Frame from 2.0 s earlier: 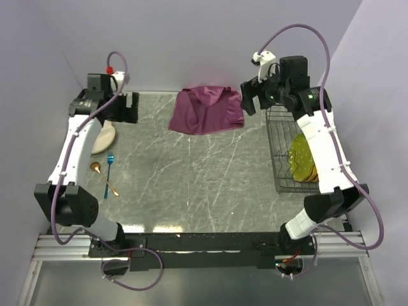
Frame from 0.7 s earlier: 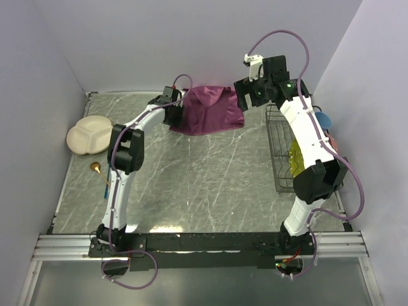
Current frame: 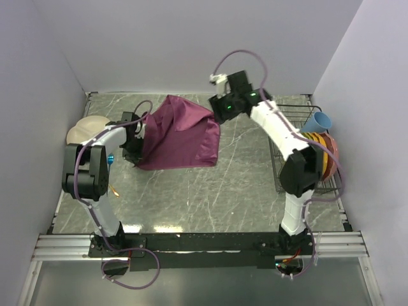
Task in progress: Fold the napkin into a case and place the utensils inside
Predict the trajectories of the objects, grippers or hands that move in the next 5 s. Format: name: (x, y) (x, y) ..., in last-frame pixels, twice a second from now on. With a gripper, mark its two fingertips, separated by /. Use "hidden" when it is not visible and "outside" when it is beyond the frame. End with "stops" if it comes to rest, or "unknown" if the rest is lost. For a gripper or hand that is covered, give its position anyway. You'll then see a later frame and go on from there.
purple cloth napkin: (180, 137) (179, 139) (179, 139) (182, 134) (186, 129) (185, 126) (185, 92) (187, 72) (185, 113) (185, 131) (184, 146)
robot's left gripper: (138, 164)/(138, 164) (139, 168)/(139, 168) (138, 168)/(138, 168) (137, 169)/(137, 169) (129, 144)/(129, 144) (110, 104)/(110, 104) (111, 45)/(111, 45) (117, 33)/(117, 33) (135, 149)/(135, 149) (134, 162)/(134, 162) (127, 185)/(129, 186)
robot's right gripper: (215, 121)/(225, 115) (194, 162)/(203, 154) (195, 162)/(203, 156) (214, 156)/(214, 155) (239, 128)/(239, 128) (255, 84)/(255, 84) (243, 27)/(243, 27) (251, 9)/(251, 9) (237, 133)/(237, 133) (237, 160)/(237, 160) (236, 175)/(236, 175)

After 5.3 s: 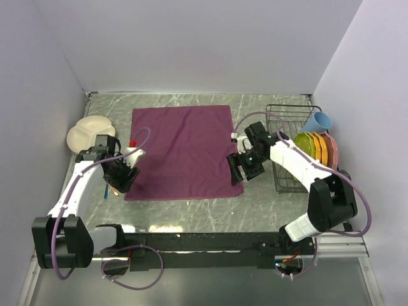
purple cloth napkin: (183, 154) (183, 154) (183, 154) (183, 154) (183, 154) (183, 154) (183, 154) (183, 153) (183, 159) (183, 165) (184, 168)
robot's left gripper: (119, 182)/(129, 190) (131, 154)/(140, 158) (128, 108)/(141, 109) (126, 110)/(136, 108) (129, 111)/(137, 110) (132, 110)/(138, 110) (141, 109)/(141, 109) (149, 95)/(149, 95) (153, 133)/(153, 133) (132, 159)/(132, 159) (131, 171)/(131, 171)
robot's right gripper: (233, 184)/(246, 179) (221, 153)/(229, 150) (221, 107)/(232, 106) (220, 105)/(232, 106) (224, 109)/(236, 110) (226, 108)/(239, 110) (226, 107)/(238, 109) (226, 110)/(238, 111) (228, 111)/(240, 111) (236, 130)/(248, 129) (245, 159)/(252, 158)

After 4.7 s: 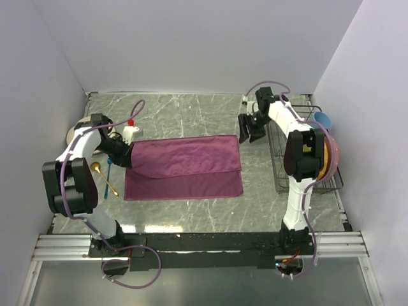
robot's left gripper: (132, 167)/(132, 167) (131, 172)/(131, 172) (131, 170)/(131, 170) (131, 170)/(131, 170) (131, 170)/(131, 170) (127, 172)/(127, 172) (126, 188)/(126, 188) (124, 191)/(124, 191) (123, 191)/(123, 191) (119, 181)/(126, 190) (114, 104)/(134, 118)
robot's right gripper: (240, 143)/(250, 142) (240, 166)/(246, 163) (237, 169)/(243, 165) (238, 170)/(240, 169) (241, 169)/(241, 169) (243, 172)/(243, 172) (241, 187)/(241, 187) (242, 191)/(242, 191) (241, 193)/(241, 193) (236, 190)/(245, 184) (217, 112)/(235, 103)

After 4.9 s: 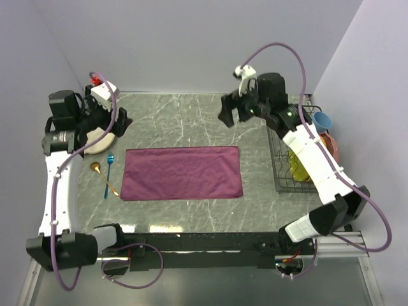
robot's left gripper: (112, 105)/(132, 119) (167, 135)/(177, 133) (180, 148)/(186, 141) (176, 152)/(181, 143) (154, 151)/(158, 142) (144, 153)/(147, 145) (157, 145)/(158, 145) (156, 150)/(156, 150) stops
robot's right gripper: (219, 116)/(236, 106) (188, 135)/(200, 139) (180, 141)/(189, 149) (188, 144)/(196, 154) (190, 143)/(198, 153) (190, 144)/(198, 153) (179, 141)/(188, 151) (161, 139)/(169, 149) (175, 141)/(182, 152) (203, 139)/(211, 149) (212, 141)/(220, 149)

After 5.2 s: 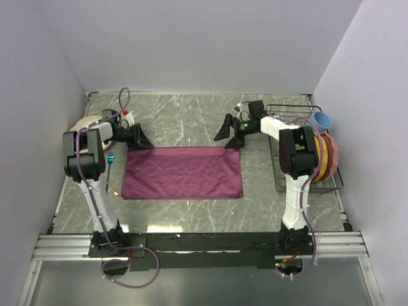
robot's left gripper: (151, 147)/(153, 146) (123, 157)/(132, 155) (120, 180)/(127, 179) (125, 178)/(129, 177) (132, 175)/(132, 175) (155, 166)/(155, 166) (130, 173)/(136, 172) (120, 174)/(131, 173) (126, 173)/(137, 172) stops
robot's right gripper: (215, 140)/(225, 147) (224, 143)/(240, 147) (233, 163)/(252, 166) (235, 170)/(250, 172) (236, 172)/(248, 174) (235, 173)/(246, 175) stops

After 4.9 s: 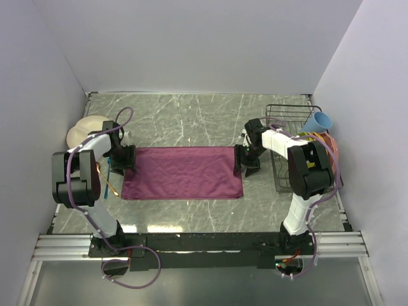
purple cloth napkin: (183, 173) (183, 173) (192, 173) (201, 173) (207, 173) (211, 173) (215, 173) (215, 173) (206, 175) (197, 177) (197, 177)
robot's left gripper: (124, 174)/(136, 173) (129, 173)/(136, 173) (140, 172)/(140, 172) (173, 161)/(173, 161) (215, 165)/(215, 165) (232, 165)/(232, 165) (211, 152)/(219, 149) (175, 165)/(183, 163) (151, 160)/(159, 157) (147, 166)/(157, 165) (168, 177)/(171, 177)
robot's right gripper: (234, 174)/(245, 176) (234, 174)/(245, 176) (234, 174)/(244, 175) (235, 171)/(245, 172) (239, 166)/(249, 167) (245, 165)/(254, 167) (245, 166)/(253, 168) (237, 172)/(245, 173) (216, 187)/(221, 188) (215, 179)/(229, 183) (228, 164)/(244, 166)

